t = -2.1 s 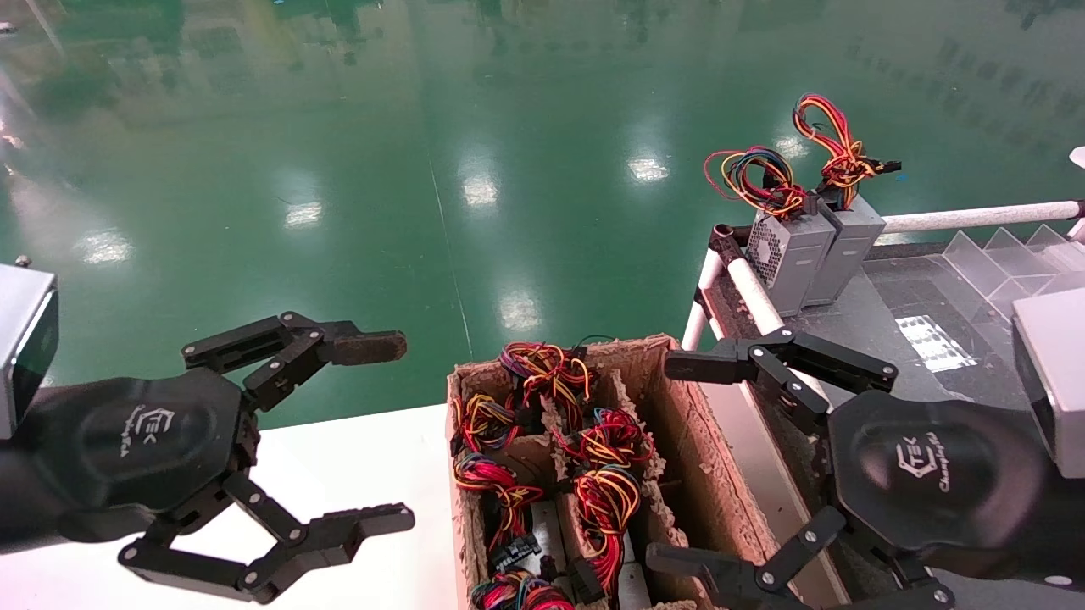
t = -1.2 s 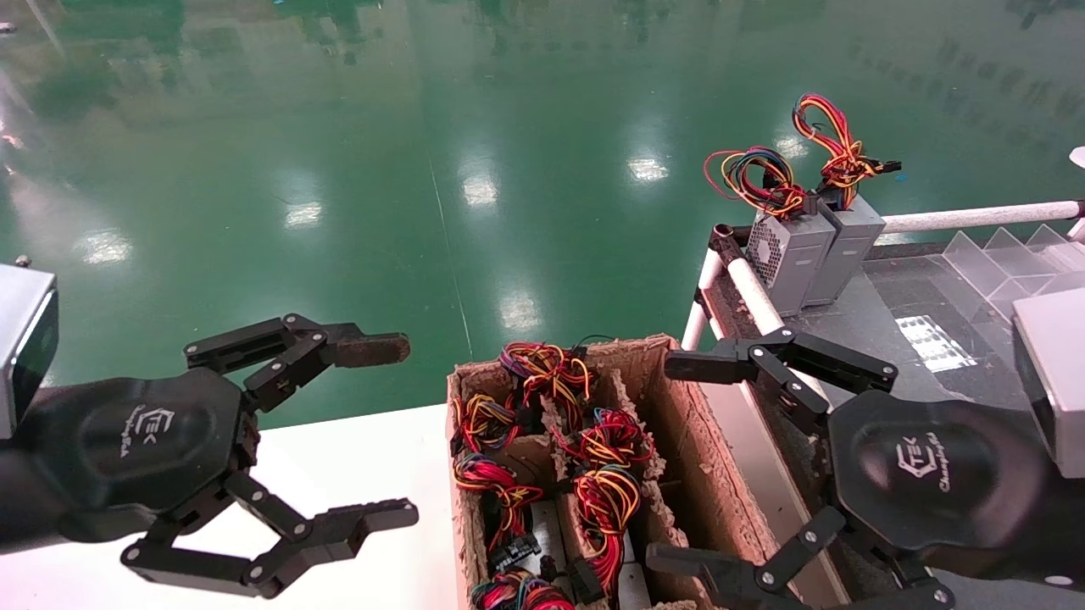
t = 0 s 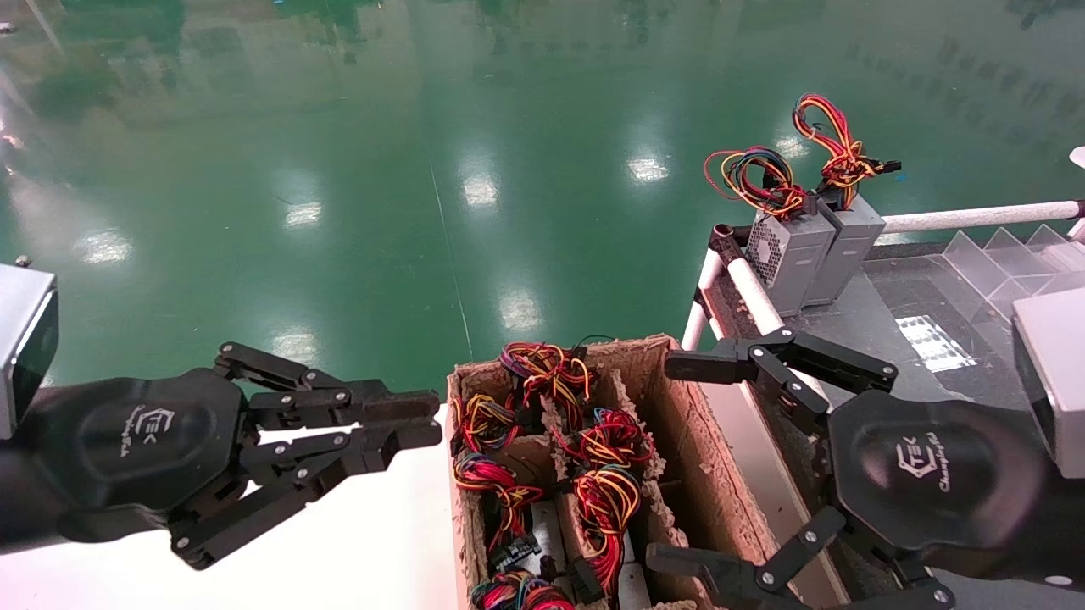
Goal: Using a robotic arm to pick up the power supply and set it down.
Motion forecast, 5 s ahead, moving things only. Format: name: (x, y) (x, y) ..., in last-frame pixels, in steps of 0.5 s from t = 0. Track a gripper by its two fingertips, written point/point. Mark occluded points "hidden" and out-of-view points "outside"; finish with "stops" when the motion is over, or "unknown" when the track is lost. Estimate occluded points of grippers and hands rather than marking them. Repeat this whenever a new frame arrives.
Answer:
gray power supply with colored cables: hidden hidden hidden hidden hidden hidden hidden hidden (605, 600) (651, 579) (706, 421)
robot's left gripper: (440, 436)/(439, 397) (441, 421)/(441, 411) (441, 423)/(441, 409) (438, 446)/(437, 389) (422, 490)/(421, 357) (408, 513)/(409, 343) stops
robot's right gripper: (654, 553)/(663, 400) (654, 553)/(663, 400) (654, 553)/(663, 400) (661, 574)/(669, 433) outside/(653, 590) outside outside outside outside (653, 554)/(654, 535) (752, 314)/(756, 297)

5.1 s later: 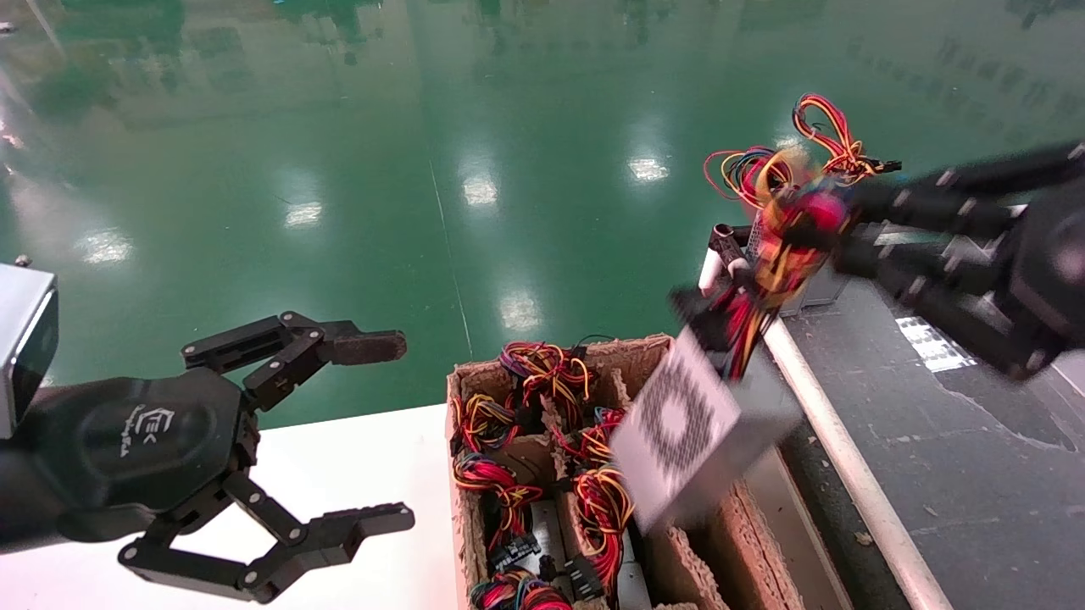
gray power supply with colored cables: (717, 390) (870, 279) (991, 295) (947, 273) (943, 242) (906, 240) (885, 233) (875, 229) (882, 229) stops
robot's right gripper: (784, 264)/(789, 248) (982, 131)/(992, 118) (1060, 154)/(1071, 144) (1007, 152)/(1017, 143) (978, 121)/(988, 113) (939, 118)/(948, 111) (892, 109)/(900, 101) (859, 126)/(866, 118) (864, 127)/(874, 116) (869, 111)/(899, 84) (850, 69)/(910, 24)

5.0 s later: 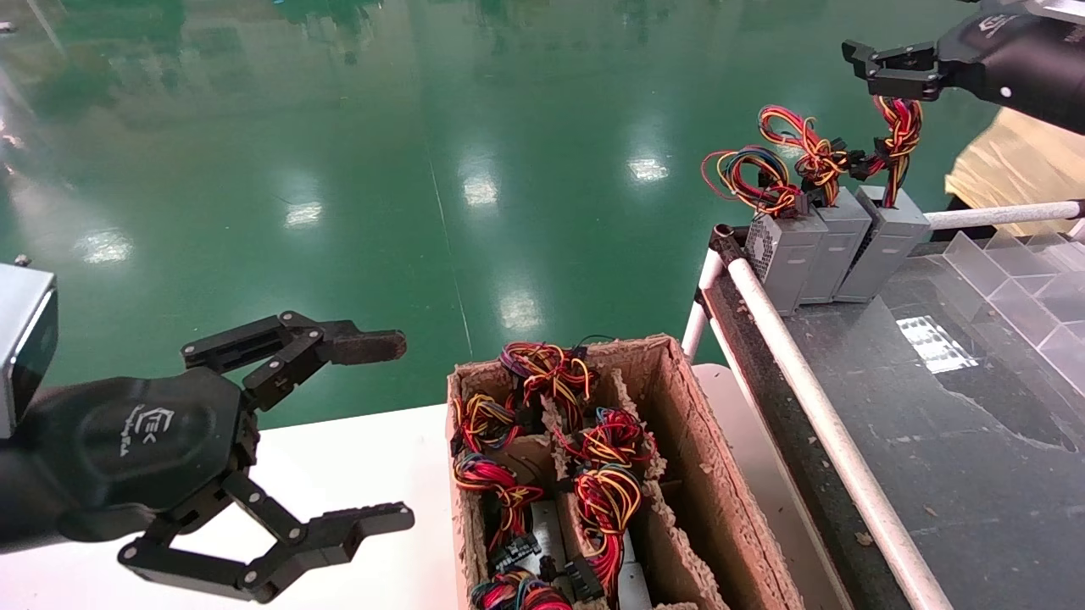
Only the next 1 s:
robot's right gripper: (850, 69)/(910, 24) (815, 85)/(883, 30) (760, 146)/(818, 84)

